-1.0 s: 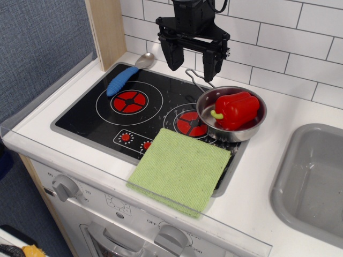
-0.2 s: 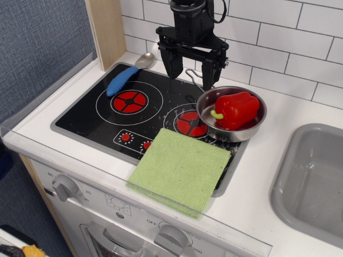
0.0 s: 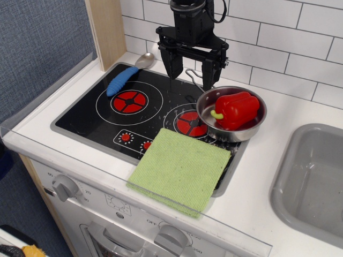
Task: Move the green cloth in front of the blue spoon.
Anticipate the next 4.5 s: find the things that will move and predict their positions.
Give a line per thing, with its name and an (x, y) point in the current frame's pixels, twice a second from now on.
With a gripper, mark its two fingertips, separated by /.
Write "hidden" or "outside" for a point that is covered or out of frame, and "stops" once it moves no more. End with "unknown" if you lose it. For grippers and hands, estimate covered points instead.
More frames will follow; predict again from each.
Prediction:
green cloth: (180, 171) (180, 171) (180, 171) (177, 154) (140, 144) (114, 132) (105, 124) (103, 125) stops
small steel pan: (231, 113) (231, 113) (231, 113) (231, 111) (230, 106) stops
black robot gripper: (173, 78)/(207, 90) (170, 119)/(207, 135) (164, 156)/(197, 173) (164, 141)/(196, 156) (125, 130)/(155, 142) (97, 118)/(124, 129) (88, 112)/(114, 123) (83, 89)/(113, 101) (83, 87)/(115, 98) (83, 87)/(115, 98)

